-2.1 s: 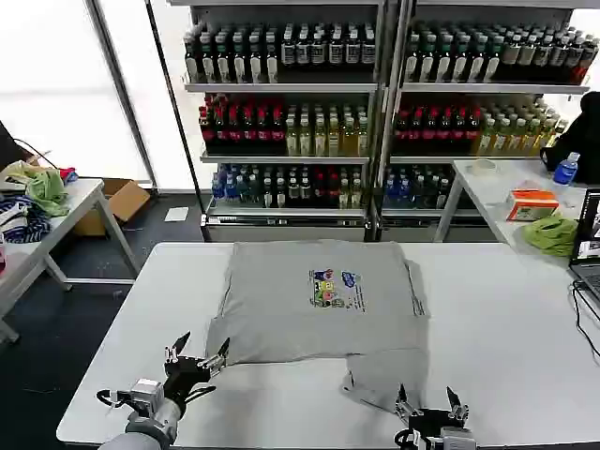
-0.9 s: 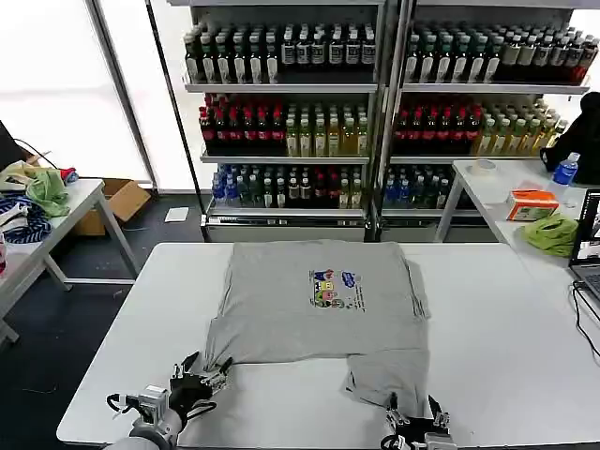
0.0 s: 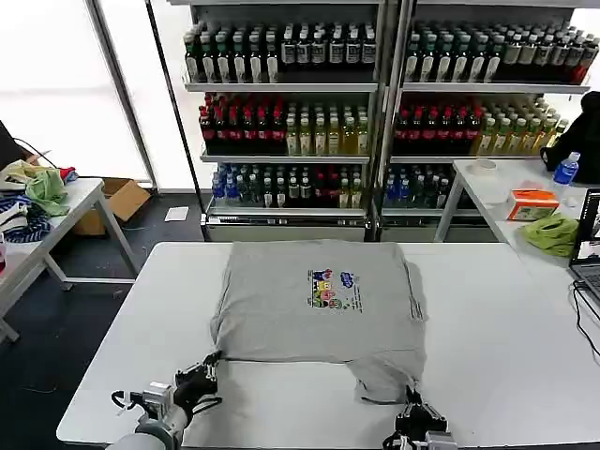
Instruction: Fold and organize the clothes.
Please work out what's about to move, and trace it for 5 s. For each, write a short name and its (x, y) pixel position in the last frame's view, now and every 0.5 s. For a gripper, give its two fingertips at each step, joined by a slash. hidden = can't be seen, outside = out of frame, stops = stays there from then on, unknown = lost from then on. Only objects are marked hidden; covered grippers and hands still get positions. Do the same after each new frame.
gray printed shirt: (323, 307) (320, 286) (318, 276) (317, 277) (317, 277) (319, 277) (319, 277) (319, 278) (320, 278) (321, 283) (321, 290)
robot's left gripper: (222, 345)/(222, 345) (218, 304)/(218, 304) (227, 275)/(227, 275) (221, 270)/(248, 272) (218, 278)/(245, 280) (210, 285)/(238, 287) (204, 292)/(233, 296) (212, 298)/(228, 300) (225, 310)/(225, 310) (226, 315)/(226, 315) (221, 315)/(221, 315)
robot's right gripper: (413, 358)/(413, 358) (414, 293)/(414, 293) (400, 254)/(400, 254) (377, 257)/(407, 252) (368, 262)/(398, 260) (386, 273)/(417, 272) (396, 299)/(427, 298) (400, 310)/(430, 310) (414, 325)/(414, 325) (415, 337)/(415, 337) (413, 339)/(413, 339)

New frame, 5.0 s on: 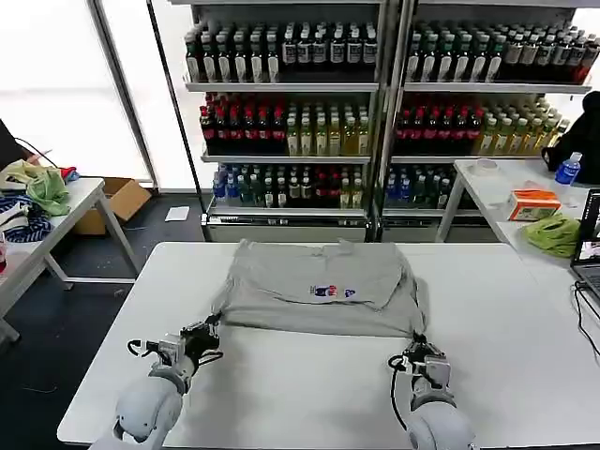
gray printed shirt: (321, 290) (323, 309) (324, 329) (325, 346) stops
robot's left gripper: (221, 315)/(221, 315) (219, 338)/(219, 338) (217, 389)/(217, 389) (198, 412)/(235, 421) (197, 401)/(234, 408) (192, 350)/(231, 358) (198, 298)/(233, 306) (201, 276)/(231, 282) (207, 284)/(234, 289) (208, 293)/(235, 297) (220, 301)/(221, 301)
robot's right gripper: (413, 339)/(413, 339) (422, 354)/(422, 354) (431, 380)/(431, 380) (423, 392)/(460, 391) (426, 392)/(467, 391) (447, 331)/(490, 336) (445, 269)/(484, 272) (405, 236)/(436, 236) (385, 242)/(412, 242) (374, 258)/(400, 258) (366, 264)/(391, 263)

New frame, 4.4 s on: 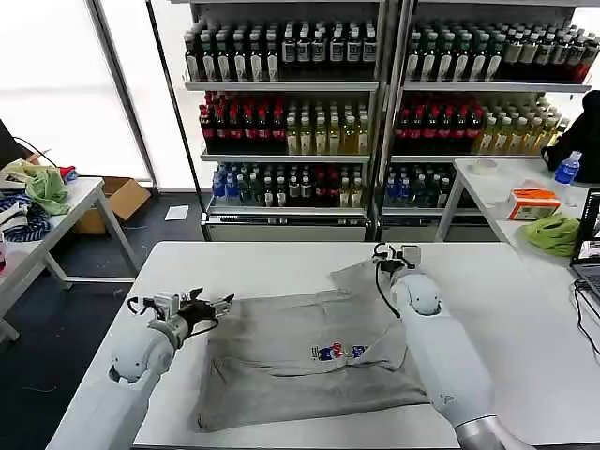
gray printed shirt: (326, 350) (326, 350) (326, 351) (326, 352) (325, 350) (324, 352) (324, 364) (325, 371) stops
robot's left gripper: (208, 290)/(234, 295) (211, 298)/(230, 301) (223, 307)/(223, 307) (230, 306)/(230, 306) (223, 288)/(223, 288) (220, 290)/(220, 290) (224, 320)/(224, 320) (216, 337)/(216, 337) (204, 340)/(228, 348) (201, 329)/(232, 338) (197, 332)/(229, 337)
robot's right gripper: (376, 256)/(402, 255) (366, 263)/(392, 262) (383, 270)/(383, 270) (388, 277)/(388, 277) (392, 257)/(392, 257) (396, 256)/(396, 256) (410, 302)/(410, 302) (431, 340)/(431, 340) (435, 356)/(435, 356) (424, 350)/(460, 352) (444, 317)/(484, 320)

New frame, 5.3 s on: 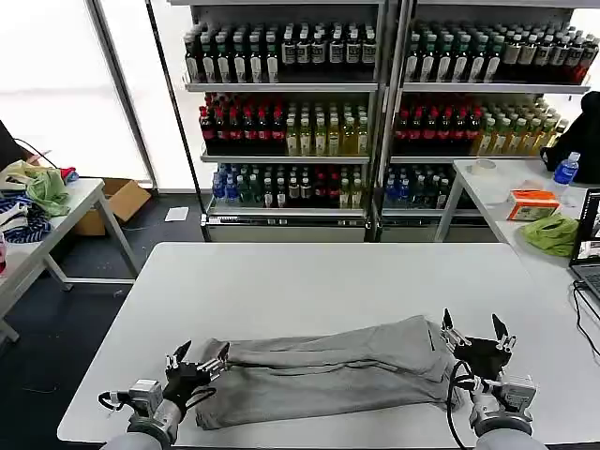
gray printed shirt: (325, 373) (325, 373) (318, 372) (251, 362) (154, 347) (150, 344) (172, 346) (181, 345) stops
robot's left gripper: (198, 341)/(228, 343) (217, 356)/(222, 356) (219, 363)/(219, 363) (164, 336)/(164, 336) (26, 299)/(26, 299) (74, 306)/(74, 306) (175, 312)/(175, 312) (226, 316)/(226, 316) (230, 311)/(259, 321) (196, 286)/(225, 285) (135, 309)/(164, 304)
robot's right gripper: (447, 306)/(488, 310) (450, 300)/(492, 304) (452, 294)/(494, 298) (451, 290)/(493, 293) (453, 290)/(494, 294) (460, 299)/(502, 305) (459, 310)/(501, 317) (459, 319)/(501, 326) (455, 319)/(497, 325) (445, 314)/(485, 318) (443, 312)/(483, 316)

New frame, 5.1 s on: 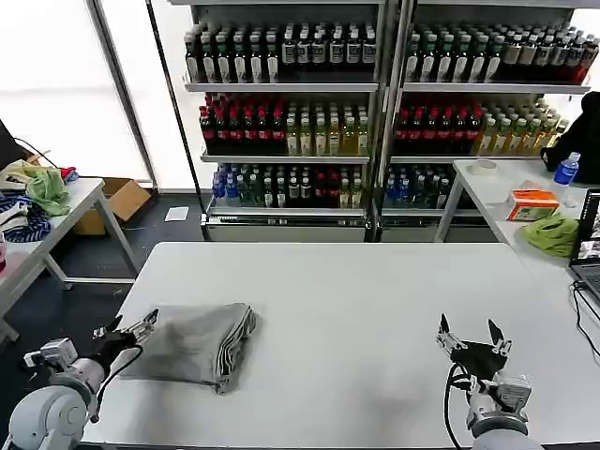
gray printed shirt: (185, 345) (185, 345) (186, 345) (190, 345) (160, 336) (128, 322) (180, 323) (253, 329) (286, 333) (295, 336) (295, 336)
robot's left gripper: (129, 314)/(159, 308) (123, 337)/(153, 331) (146, 338)/(149, 338) (153, 338)/(153, 338) (129, 327)/(129, 327) (75, 298)/(75, 298) (180, 301)/(180, 301) (301, 315)/(301, 315) (321, 299)/(351, 309) (284, 281)/(314, 286) (199, 285)/(232, 286)
robot's right gripper: (444, 312)/(484, 316) (443, 314)/(483, 319) (441, 315)/(481, 319) (441, 315)/(481, 319) (440, 313)/(480, 317) (440, 313)/(480, 316) (440, 320)/(480, 324) (439, 334)/(478, 338) (430, 336)/(468, 339) (396, 324)/(430, 329) (345, 312)/(373, 318)

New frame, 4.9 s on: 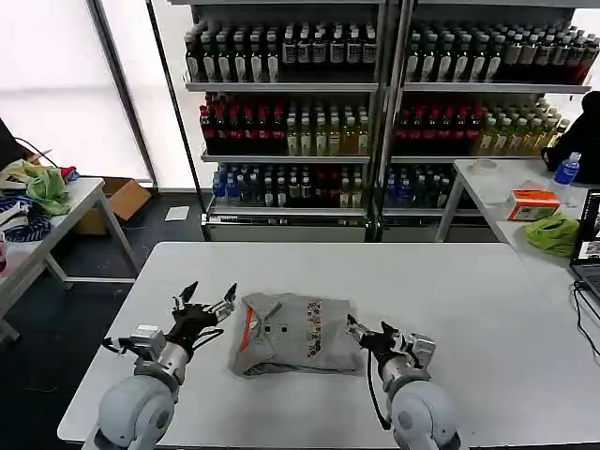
gray printed shirt: (295, 336) (295, 336) (294, 336) (323, 329) (357, 322) (369, 320) stops
robot's left gripper: (210, 281)/(242, 283) (179, 292)/(212, 293) (170, 295)/(204, 295) (168, 293)/(202, 292) (175, 294)/(208, 293) (178, 297)/(212, 296) (180, 300)/(214, 299) (183, 302)/(216, 301) stops
robot's right gripper: (351, 314)/(381, 320) (335, 309)/(358, 315) (343, 317)/(343, 317) (364, 310)/(364, 310) (398, 293)/(426, 297) (401, 298)/(433, 298) (376, 322)/(408, 315) (359, 342)/(391, 334) (360, 347)/(392, 341) (378, 335)/(411, 332) (386, 343)/(418, 344)

